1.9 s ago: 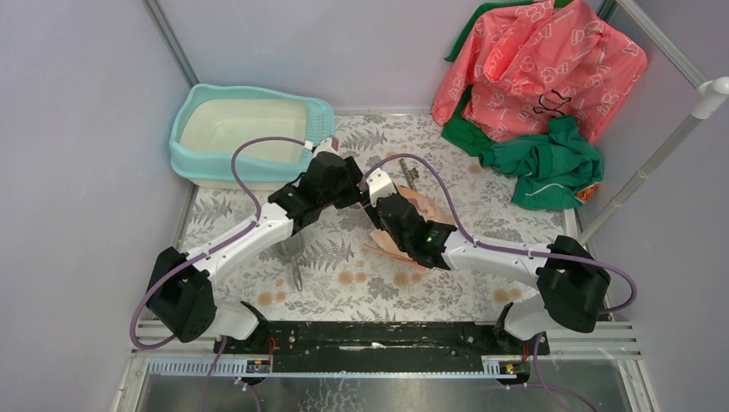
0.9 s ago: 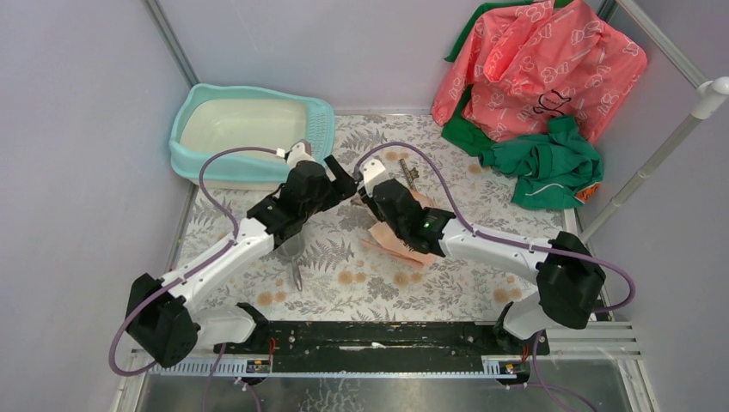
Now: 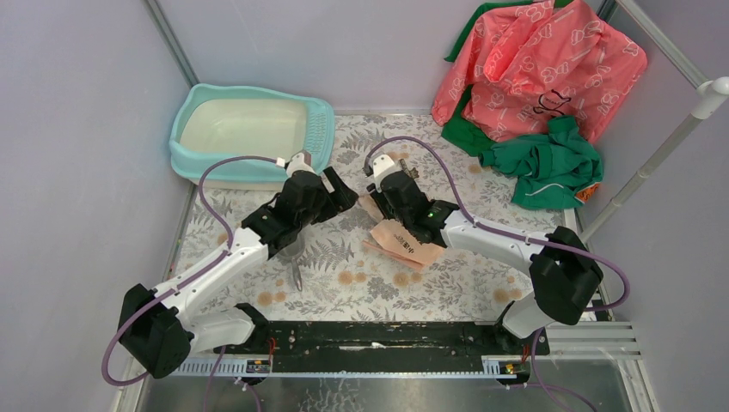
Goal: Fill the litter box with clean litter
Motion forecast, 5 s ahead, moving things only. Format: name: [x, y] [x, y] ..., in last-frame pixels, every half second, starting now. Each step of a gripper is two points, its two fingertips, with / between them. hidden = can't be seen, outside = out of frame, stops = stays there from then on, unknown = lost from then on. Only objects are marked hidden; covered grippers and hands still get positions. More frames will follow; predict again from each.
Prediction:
peach litter bag with black print: [402, 229] [401, 231] [401, 233] [407, 231] [409, 233] [410, 234] [412, 234] [414, 233] [404, 238] [396, 240] [393, 241]
robot's left gripper: [334, 206]/[356, 195] [331, 210]/[351, 200] [327, 212]/[346, 201] [326, 213]/[345, 202] [340, 226]/[358, 217] [363, 234]/[381, 223] [372, 223]/[383, 214] [377, 209]/[386, 202] [383, 197]/[383, 197] [373, 195]/[373, 195] [367, 199]/[367, 199]
robot's right gripper: [382, 199]/[392, 192] [376, 206]/[385, 199] [372, 214]/[383, 205] [381, 210]/[386, 206] [392, 202]/[392, 202] [389, 209]/[389, 209] [388, 209]/[388, 209] [392, 208]/[392, 208] [393, 205]/[393, 205] [390, 201]/[397, 197] [388, 206]/[402, 197]

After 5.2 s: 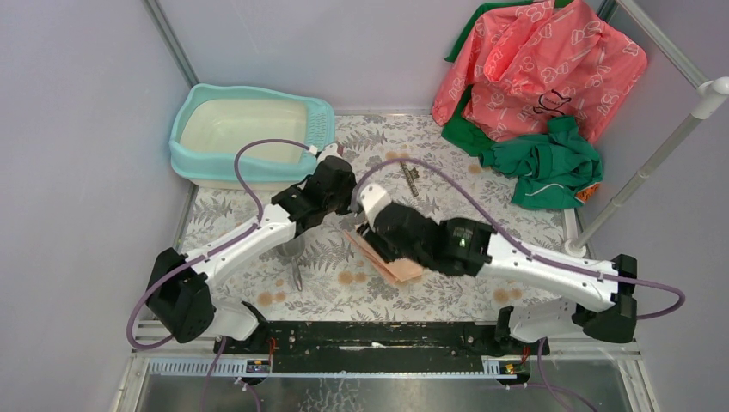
robot's left gripper: [367, 198]/[367, 198] [366, 198]/[366, 198] [366, 198]/[366, 198] [365, 197]/[365, 197] [363, 199]/[363, 199] [355, 207]/[369, 201] [353, 217]/[370, 211] [351, 225]/[368, 219] [343, 237]/[359, 230] [353, 238]/[356, 237] [359, 237]/[359, 237]
robot's right gripper: [374, 239]/[386, 226] [376, 274]/[391, 251] [372, 276]/[387, 251] [398, 237]/[398, 237] [418, 224]/[418, 224] [413, 231]/[413, 231] [406, 234]/[406, 234] [398, 245]/[398, 245] [393, 251]/[393, 251] [389, 257]/[389, 257] [396, 249]/[396, 249]

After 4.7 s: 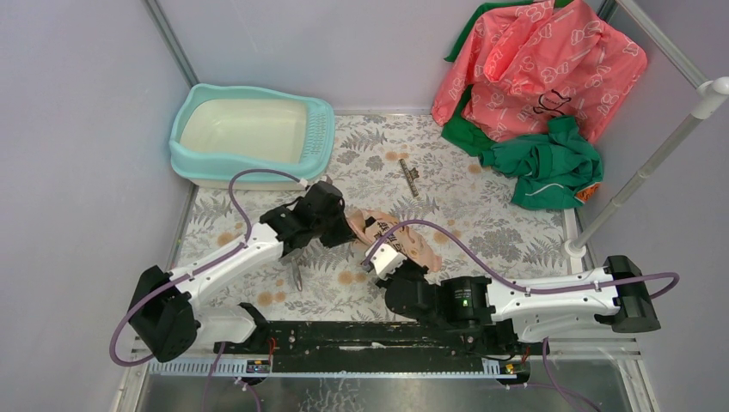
peach litter bag with black print: [394, 240] [397, 219] [400, 204] [402, 211] [404, 217] [406, 222] [407, 227] [410, 230] [410, 230] [408, 232] [407, 239]
robot's left gripper: [357, 238]/[357, 238] [370, 222]/[370, 222] [388, 175]/[388, 175] [381, 214]/[381, 214] [385, 234]/[385, 234] [366, 240]/[384, 236] [364, 235]/[378, 233] [361, 238]/[374, 237] [337, 225]/[363, 222] [305, 232]/[332, 224] [290, 223]/[319, 210]
robot's right gripper: [391, 255]/[391, 255] [411, 229]/[411, 229] [427, 177]/[427, 177] [419, 191]/[419, 191] [418, 220]/[418, 220] [422, 248]/[422, 247] [422, 251]/[422, 250] [415, 261]/[415, 260] [423, 255]/[423, 254] [428, 242]/[434, 239] [414, 239]/[426, 231]

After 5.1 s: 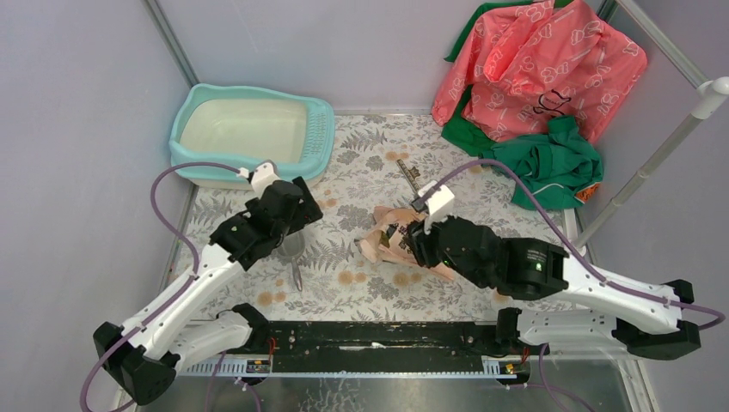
grey metal scoop: [292, 247] [292, 247] [292, 247] [292, 247] [292, 247] [294, 247] [300, 235] [363, 174] [415, 156] [409, 159] [408, 159]
robot's left gripper: [287, 220]/[316, 206] [262, 221]/[288, 202] [247, 228]/[271, 206] [245, 229]/[269, 207] [247, 229]/[270, 207] [248, 228]/[272, 207] [256, 214]/[280, 198] [311, 177]/[329, 172] [361, 160]/[369, 163] [377, 169]/[383, 176] [384, 174]/[397, 176]
robot's right gripper: [403, 238]/[415, 228] [313, 227]/[327, 216] [308, 233]/[320, 227] [299, 235]/[313, 230] [299, 236]/[310, 232] [303, 236]/[304, 235] [309, 228]/[309, 228] [392, 160]/[392, 160] [439, 163]/[439, 163] [416, 171]/[416, 171] [417, 172]/[417, 172]

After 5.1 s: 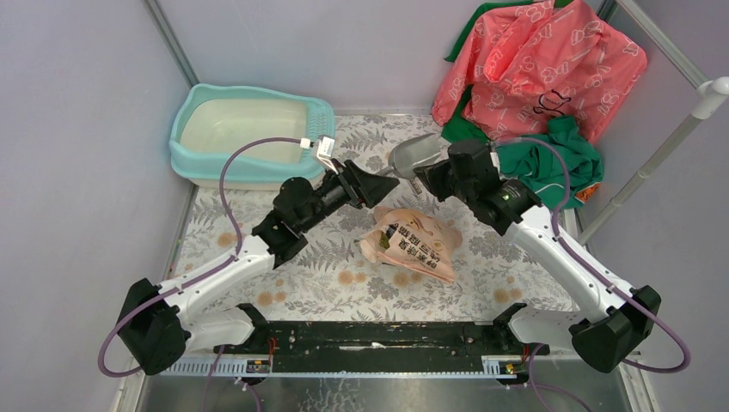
grey metal scoop: [408, 159] [407, 161] [409, 163] [408, 162] [395, 159] [383, 156] [350, 189] [325, 223] [326, 241] [335, 248] [348, 244]
robot's left gripper: [385, 176]/[397, 178] [382, 176]/[396, 176] [389, 178]/[395, 178] [386, 176]/[393, 175] [388, 176]/[392, 176] [362, 164]/[367, 163] [321, 198]/[325, 197] [300, 233]/[305, 232] [301, 246]/[306, 245] [313, 253]/[318, 252] [328, 241]/[333, 240]
robot's right gripper: [417, 170]/[417, 170] [417, 173]/[417, 173] [418, 174]/[418, 174] [419, 174]/[419, 174] [420, 175]/[420, 175] [438, 167]/[453, 185] [444, 193]/[469, 197] [442, 236]/[466, 229] [447, 243]/[471, 231] stops

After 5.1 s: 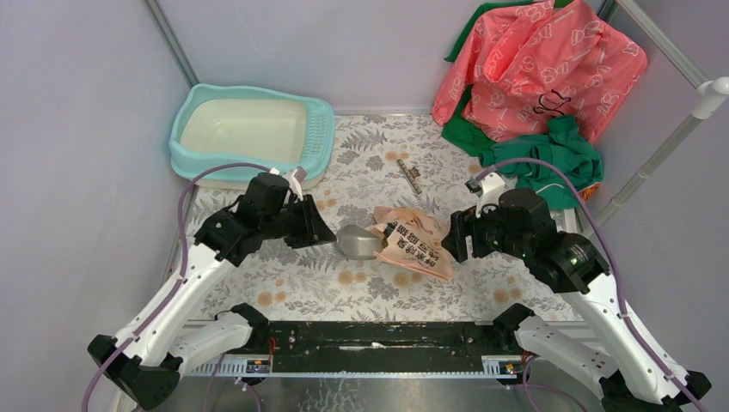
grey metal scoop: [352, 241] [354, 236] [356, 231] [358, 225] [359, 219] [360, 216] [361, 214] [366, 215] [377, 216] [385, 219] [394, 219]
robot's left gripper: [331, 239]/[336, 238] [338, 221]/[343, 220] [337, 223]/[342, 221] [341, 220]/[346, 219] [343, 214]/[348, 213] [343, 212]/[348, 211] [344, 205]/[350, 205] [349, 212]/[355, 211] [362, 211]/[367, 210] [375, 217]/[379, 217] [389, 219]/[393, 218]
robot's right gripper: [442, 242]/[465, 230] [438, 243]/[460, 231] [427, 249]/[447, 232] [420, 270]/[439, 245] [415, 268]/[429, 247] [422, 253]/[430, 242] [432, 236]/[432, 236] [427, 242]/[427, 242] [422, 236]/[422, 236] [425, 228]/[425, 228] [434, 222]/[434, 222]

